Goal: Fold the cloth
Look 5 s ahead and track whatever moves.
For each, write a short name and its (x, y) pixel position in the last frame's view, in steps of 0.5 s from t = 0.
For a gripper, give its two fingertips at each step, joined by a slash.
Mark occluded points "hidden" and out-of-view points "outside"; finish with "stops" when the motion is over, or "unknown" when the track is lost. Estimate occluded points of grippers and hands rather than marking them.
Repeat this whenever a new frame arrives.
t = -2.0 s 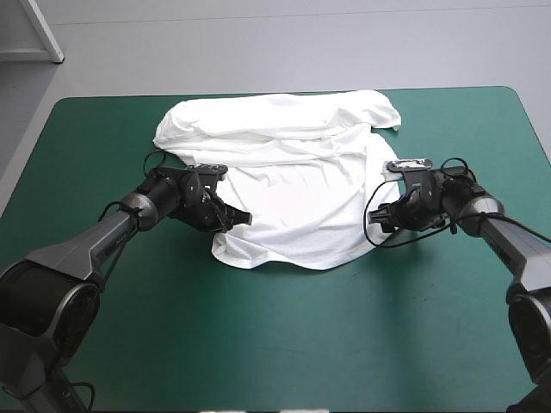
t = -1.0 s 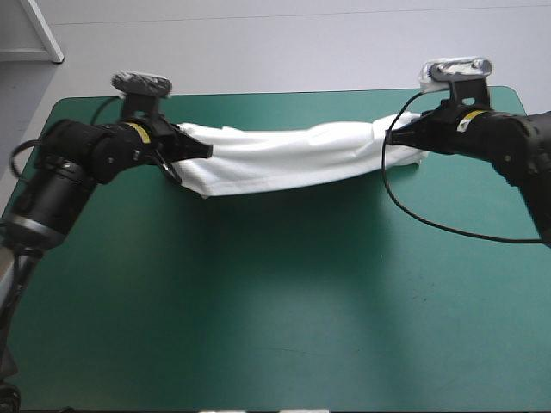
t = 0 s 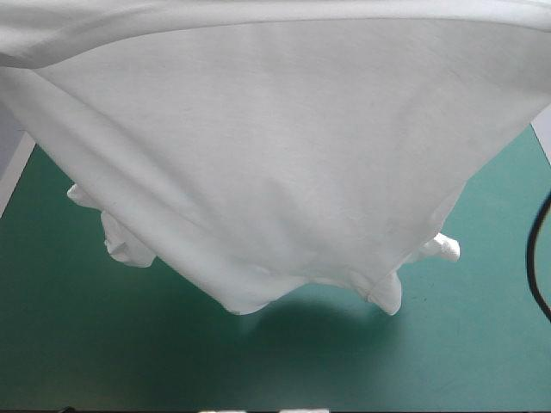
white T-shirt: (275, 146) (275, 157) (265, 56) (272, 109) (272, 145) (266, 198) (269, 244) (262, 252) stops
left gripper: outside (136, 36)/(139, 32) outside (159, 112)/(161, 108) (153, 176)/(155, 173) (130, 277)/(132, 273) (129, 344)/(132, 333) (129, 344)/(136, 314) (151, 277)/(157, 249) (170, 240)/(173, 224) (172, 232)/(174, 228)
right gripper: outside (437, 3)/(436, 0) outside (384, 97)/(382, 93) (388, 152)/(386, 147) (413, 271)/(412, 266) (427, 357)/(425, 344) (427, 355)/(421, 318) (420, 318)/(415, 282) (407, 280)/(402, 246) (390, 246)/(386, 219)

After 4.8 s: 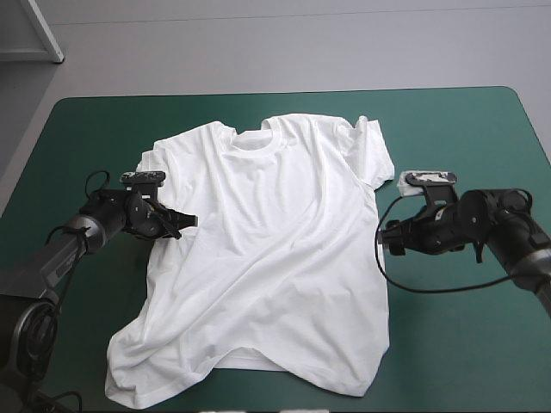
white T-shirt: (262, 252) (262, 252) (262, 252) (264, 237) (269, 196) (274, 156) (269, 121) (273, 134) (276, 159) (276, 204) (275, 230)
left gripper: (172, 232)/(174, 228) (172, 232)/(174, 228) (172, 231)/(174, 227) (158, 212)/(160, 208) (122, 161)/(123, 157) (85, 111)/(87, 107) (113, 59)/(114, 55) (138, 100)/(140, 96) (148, 163)/(150, 159) (141, 255)/(143, 250) (146, 269)/(151, 248)
right gripper: (397, 254)/(393, 223) (382, 236)/(379, 216) (368, 219)/(366, 208) (370, 191)/(368, 187) (399, 146)/(397, 141) (428, 101)/(426, 96) (403, 43)/(401, 38) (405, 110)/(403, 106) (408, 179)/(406, 175) (402, 247)/(400, 236) (396, 254)/(392, 228)

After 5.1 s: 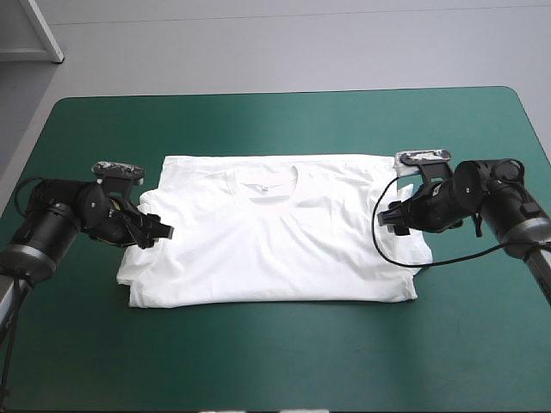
left gripper: (146, 247)/(153, 219) (127, 249)/(131, 218) (131, 244)/(132, 223) (133, 240)/(133, 223) (134, 236)/(135, 223) (136, 234)/(137, 222) (139, 232)/(140, 221) (142, 231)/(143, 220) (145, 227)/(146, 220) (150, 221)/(151, 217) (159, 213)/(160, 208)
right gripper: (401, 234)/(395, 205) (413, 240)/(407, 210) (414, 244)/(408, 213) (414, 242)/(407, 211) stops

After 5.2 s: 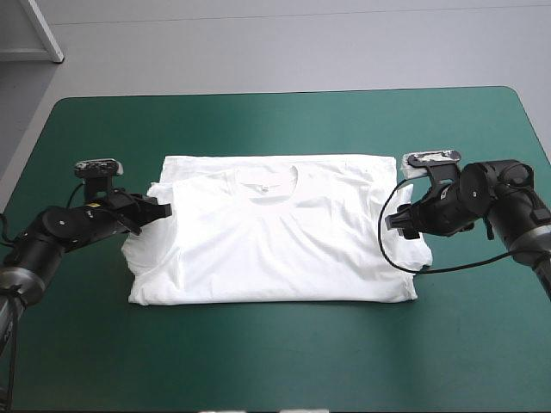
left gripper: (163, 209)/(164, 205) (203, 229)/(204, 221) (176, 209)/(181, 179) (158, 222)/(162, 188) (149, 223)/(152, 187) (142, 224)/(145, 188) (139, 226)/(143, 190) (137, 233)/(142, 198) (138, 273)/(146, 241) (153, 297)/(159, 278) (157, 289)/(160, 283)
right gripper: (411, 237)/(404, 207) (409, 232)/(403, 201) (416, 225)/(412, 198) (403, 226)/(401, 208) (406, 218)/(405, 212) (403, 214)/(403, 209) (361, 216)/(359, 207) (339, 228)/(334, 203) (385, 277)/(378, 245) (397, 306)/(390, 273) (383, 299)/(378, 271)

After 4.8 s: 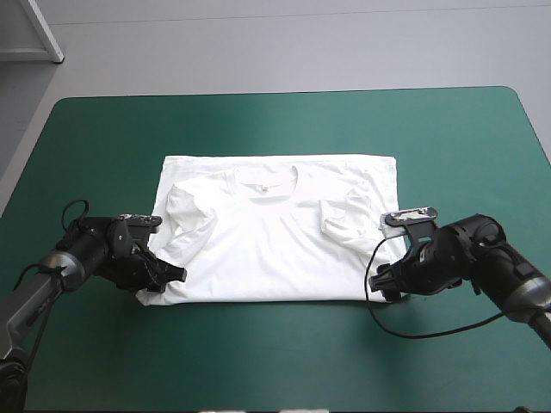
white T-shirt: (275, 230) (275, 229) (275, 224) (275, 202) (275, 185) stops
left gripper: (156, 291)/(159, 282) (158, 286)/(160, 283) (157, 272)/(158, 269) (160, 218)/(162, 214) (167, 175)/(168, 172) (178, 173)/(180, 166) (177, 152)/(181, 133) (214, 154)/(217, 143) (249, 175)/(251, 171) (256, 182)/(258, 179) (257, 182)/(259, 179)
right gripper: (392, 300)/(385, 268) (378, 296)/(375, 275) (383, 279)/(381, 274) (376, 220)/(374, 216) (370, 176)/(368, 172) (367, 181)/(365, 173) (375, 171)/(373, 149) (391, 173)/(389, 145) (398, 178)/(397, 150) (384, 189)/(384, 164) (375, 189)/(375, 167)

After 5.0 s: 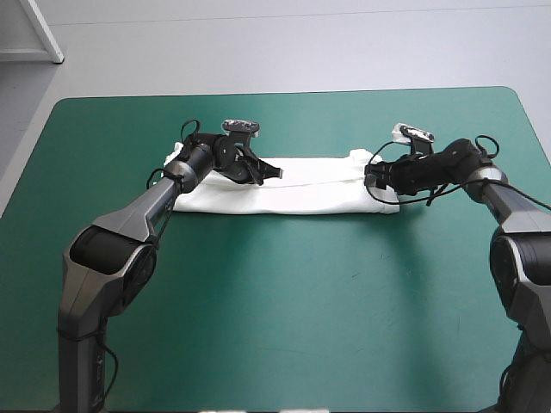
white T-shirt: (275, 184) (274, 184) (266, 175) (254, 167) (230, 177) (214, 184) (209, 189) (207, 191) (207, 191) (244, 176) (349, 164)
left gripper: (257, 182)/(259, 179) (259, 183)/(262, 180) (259, 184)/(262, 181) (237, 171)/(240, 167) (175, 192)/(177, 188) (134, 208)/(136, 204) (124, 217)/(127, 212) (120, 222)/(122, 217) (121, 223)/(124, 218) stops
right gripper: (375, 189)/(375, 167) (371, 183)/(370, 176) (349, 147)/(348, 141) (322, 124)/(321, 118) (240, 154)/(238, 148) (204, 173)/(203, 163) (235, 175)/(235, 156) (253, 181)/(253, 161) (255, 191)/(255, 182) (287, 153)/(285, 148) (399, 159)/(398, 154)

